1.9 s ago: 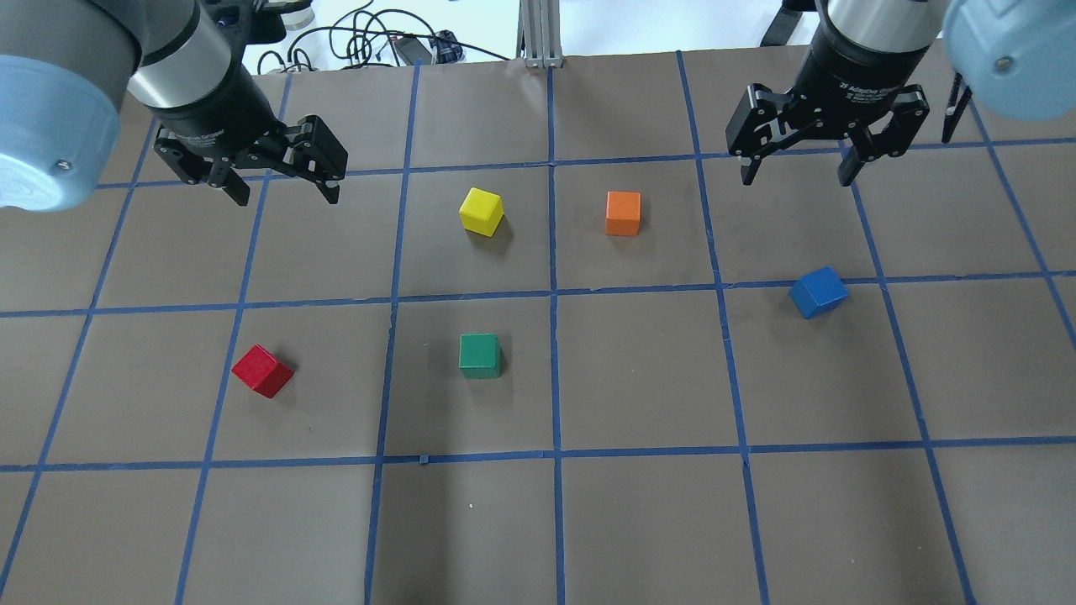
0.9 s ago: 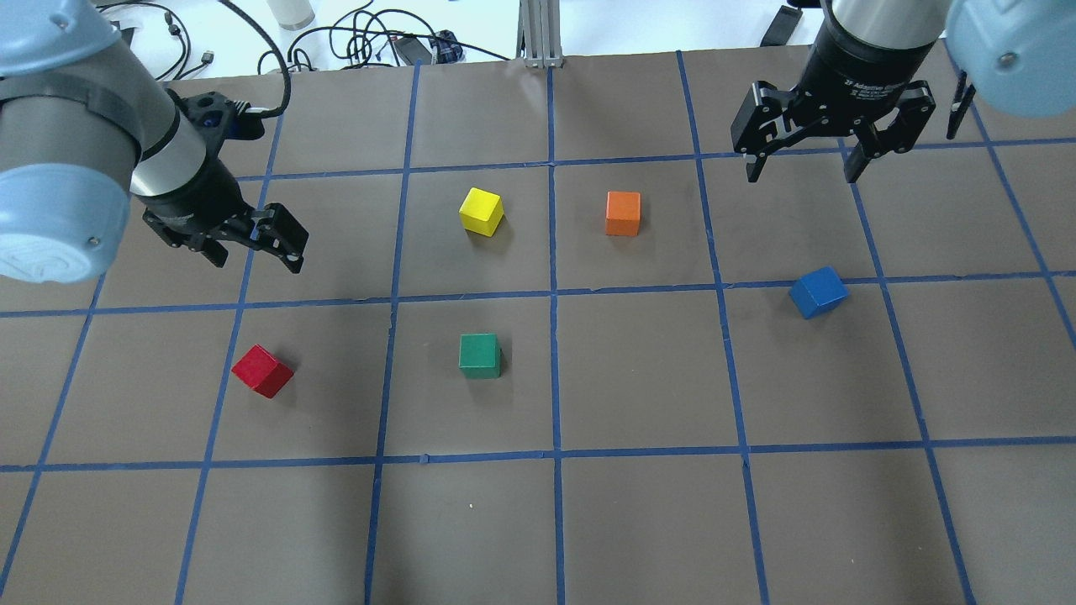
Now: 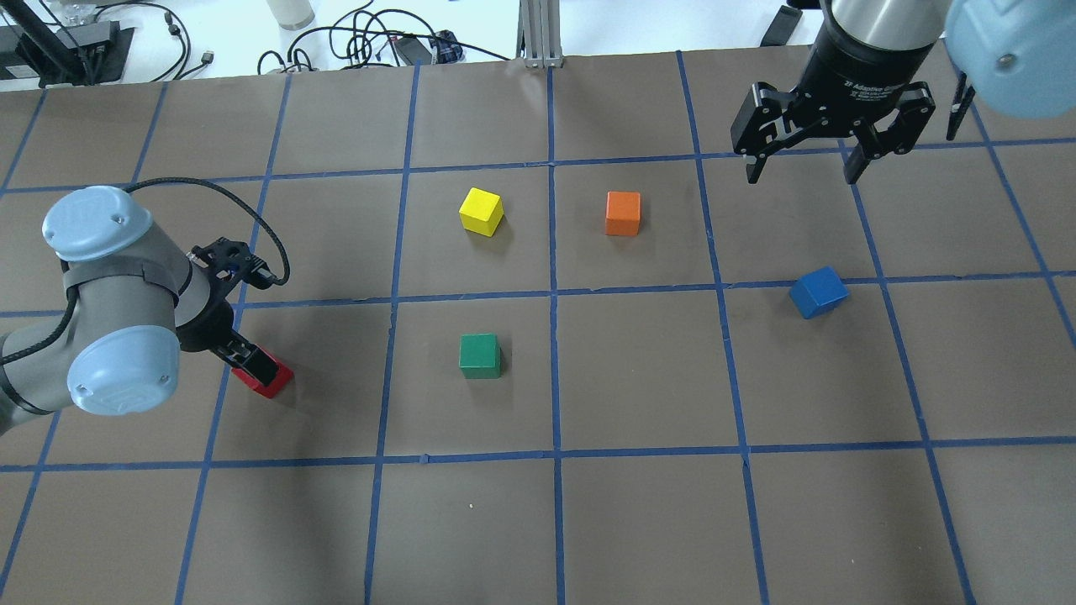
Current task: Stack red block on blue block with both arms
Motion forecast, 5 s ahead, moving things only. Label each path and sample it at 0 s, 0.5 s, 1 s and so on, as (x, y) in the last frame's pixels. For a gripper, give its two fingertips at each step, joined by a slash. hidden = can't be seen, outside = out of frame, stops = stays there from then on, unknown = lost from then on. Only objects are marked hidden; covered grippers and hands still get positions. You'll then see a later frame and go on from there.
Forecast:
red block: (262, 371) (262, 371) (271, 367) (349, 329) (427, 291) (502, 263) (564, 291) (590, 311) stops
robot's left gripper: (219, 348)/(267, 377) (233, 353)/(277, 382) (245, 357)/(273, 375) (245, 308)/(276, 321) (342, 253)/(379, 257) (495, 264)/(532, 263) (565, 297)/(601, 295) (571, 309)/(608, 308) (541, 273)/(604, 269) (430, 197)/(500, 191) (311, 162)/(388, 154)
robot's right gripper: (753, 176)/(844, 177) (753, 178)/(843, 179) (753, 178)/(844, 179) (753, 178)/(844, 179) (754, 179)/(843, 180) (755, 175)/(845, 176) (755, 173)/(845, 175) (755, 174)/(845, 175) (755, 179)/(844, 180) (755, 203)/(841, 199) (768, 254)/(841, 245)

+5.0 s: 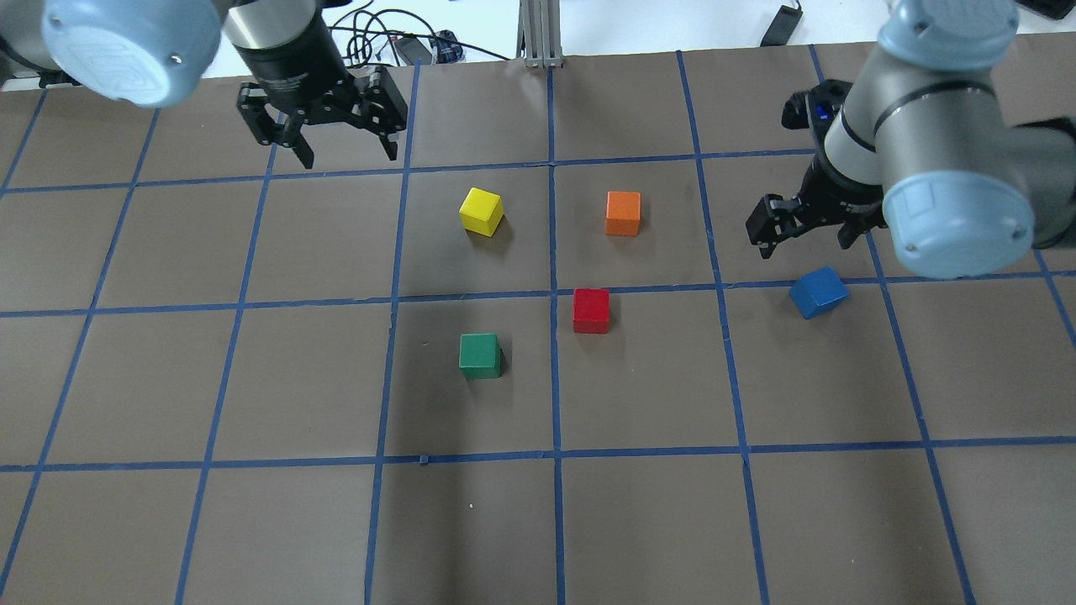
blue block: (817, 292) (817, 292) (817, 292) (817, 292) (812, 287) (764, 260) (689, 249) (638, 258) (602, 276) (590, 286) (590, 291)
robot's left gripper: (316, 163)/(393, 154) (272, 164)/(351, 156) (269, 174)/(348, 167) (272, 180)/(350, 174) (274, 187)/(351, 181) stops
robot's right gripper: (766, 250)/(839, 242) (797, 306)/(862, 292) (813, 307)/(869, 285) (810, 307)/(858, 283) (798, 292)/(829, 281) (763, 261)/(797, 255) (654, 248)/(692, 247) (592, 257)/(631, 258) (573, 276)/(612, 278) (573, 286)/(611, 288) (574, 290)/(611, 292)

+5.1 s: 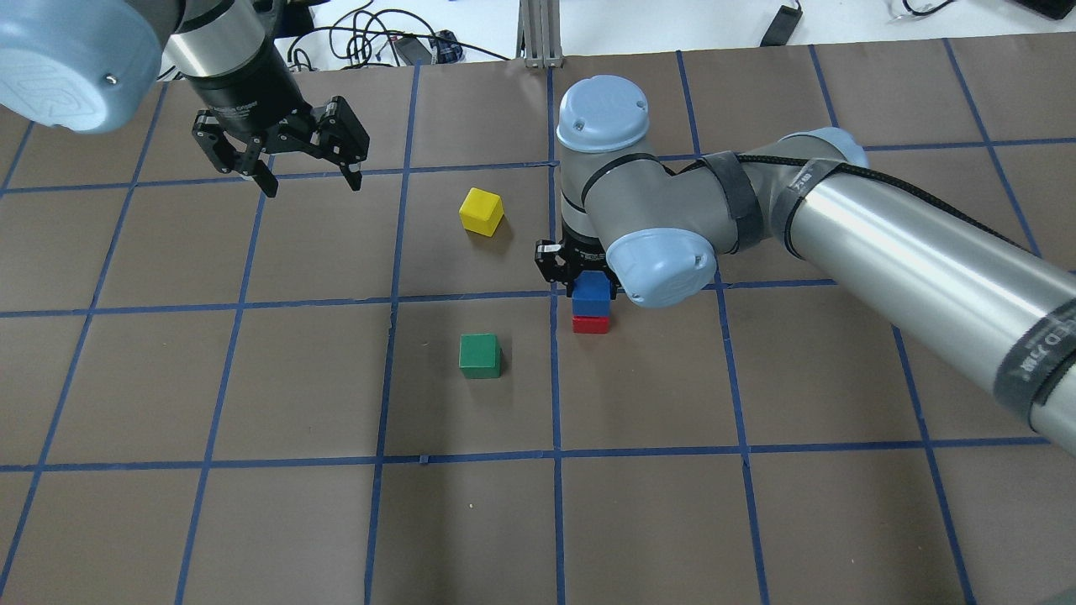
robot's left gripper: (277, 191)/(355, 184) (277, 191)/(355, 184) (277, 191)/(354, 184) (277, 191)/(355, 185) (277, 191)/(355, 185) (278, 191)/(355, 184) (280, 192)/(357, 186) (299, 202)/(377, 197) stops
robot's right gripper: (573, 291)/(611, 293) (573, 293)/(610, 295) (571, 292)/(609, 294) (573, 293)/(611, 295) (564, 288)/(620, 291) (597, 247)/(668, 248) (688, 216)/(772, 217) (732, 186)/(824, 187) (734, 192)/(829, 194) (732, 159)/(826, 160) (727, 161)/(821, 163)

